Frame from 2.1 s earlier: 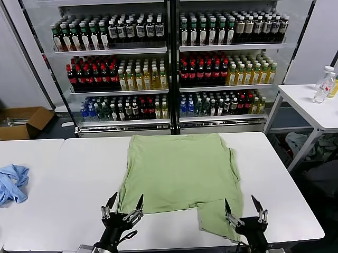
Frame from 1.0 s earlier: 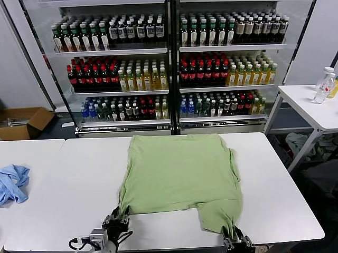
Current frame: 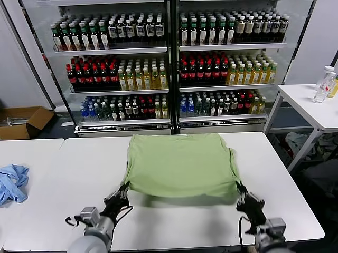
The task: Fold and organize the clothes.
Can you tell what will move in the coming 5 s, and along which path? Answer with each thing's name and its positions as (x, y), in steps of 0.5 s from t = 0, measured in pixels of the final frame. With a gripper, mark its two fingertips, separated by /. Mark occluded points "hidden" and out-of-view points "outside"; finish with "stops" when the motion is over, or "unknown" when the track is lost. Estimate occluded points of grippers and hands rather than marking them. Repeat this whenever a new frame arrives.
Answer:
light green shirt: (181, 166) (181, 160) (181, 160) (181, 161) (182, 167) (182, 181) (181, 193) stops
robot's left gripper: (128, 180)/(129, 180) (130, 169)/(132, 169) (120, 174)/(132, 173) (124, 180)/(132, 179) (127, 187)/(128, 187) (116, 207)/(117, 207) (103, 199)/(115, 199) (112, 177)/(132, 177) (117, 164)/(135, 165) (119, 163)/(131, 163) (126, 165)/(128, 165)
robot's right gripper: (236, 172)/(234, 172) (230, 160)/(225, 161) (245, 169)/(230, 172) (242, 179)/(230, 181) (238, 190)/(236, 191) (248, 206)/(244, 207) (254, 179)/(237, 181) (230, 153)/(211, 155) (220, 145)/(204, 146) (216, 150)/(206, 150) (211, 151)/(210, 151)

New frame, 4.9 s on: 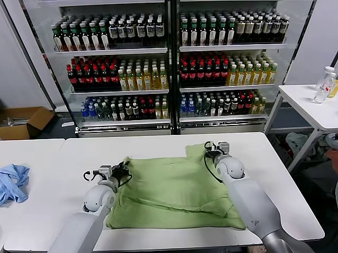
light green shirt: (180, 191) (180, 190) (181, 189) (182, 194) (183, 200) (183, 202) (175, 202) (136, 199) (136, 198) (146, 197) (149, 197)
robot's left gripper: (125, 165)/(128, 165) (127, 162)/(128, 162) (127, 159)/(127, 158) (126, 171)/(127, 171) (127, 181)/(132, 182) (115, 186)/(132, 189) (117, 195)/(123, 195) (84, 186)/(85, 186) (86, 166)/(87, 166) (145, 171)/(146, 171) (163, 177)/(172, 176)
robot's right gripper: (211, 152)/(209, 152) (213, 145)/(212, 145) (220, 142)/(219, 142) (234, 163)/(232, 163) (238, 180)/(232, 180) (246, 188)/(227, 188) (249, 189)/(227, 189) (250, 186)/(229, 186) (252, 185)/(230, 185) stops

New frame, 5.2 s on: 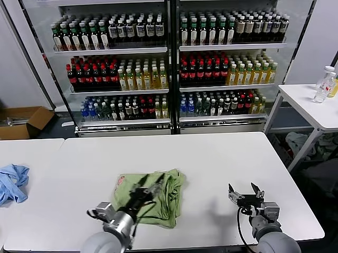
light green shirt: (149, 198) (149, 198) (150, 198) (152, 198) (140, 195) (80, 180) (94, 172) (134, 170) (145, 172) (148, 172) (149, 171)
robot's left gripper: (150, 176)/(164, 175) (109, 184)/(127, 181) (116, 192)/(131, 188) (125, 190)/(129, 188) (121, 183)/(122, 182) (59, 161)/(59, 160) (105, 162)/(106, 162) (166, 163)/(167, 163) (167, 152)/(179, 154) (116, 157)/(137, 157) (97, 165)/(119, 163)
robot's right gripper: (251, 184)/(229, 184) (251, 184)/(229, 184) (250, 185)/(228, 185) (250, 185)/(229, 185) (251, 183)/(230, 183) (247, 181)/(226, 181) (251, 180)/(229, 180) (257, 178)/(234, 178) (242, 172)/(221, 172) (197, 166)/(179, 166) (176, 166)/(167, 166)

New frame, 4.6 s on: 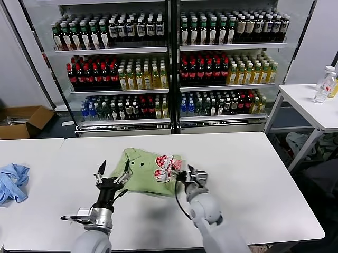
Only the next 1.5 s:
light green shirt: (148, 172) (149, 171) (171, 166) (176, 165)
robot's left gripper: (109, 160)/(130, 159) (96, 166)/(118, 164) (96, 170)/(118, 168) (100, 172)/(123, 170)
robot's right gripper: (190, 166)/(173, 165) (175, 166)/(169, 165) (195, 153)/(194, 154) (218, 150)/(207, 152)

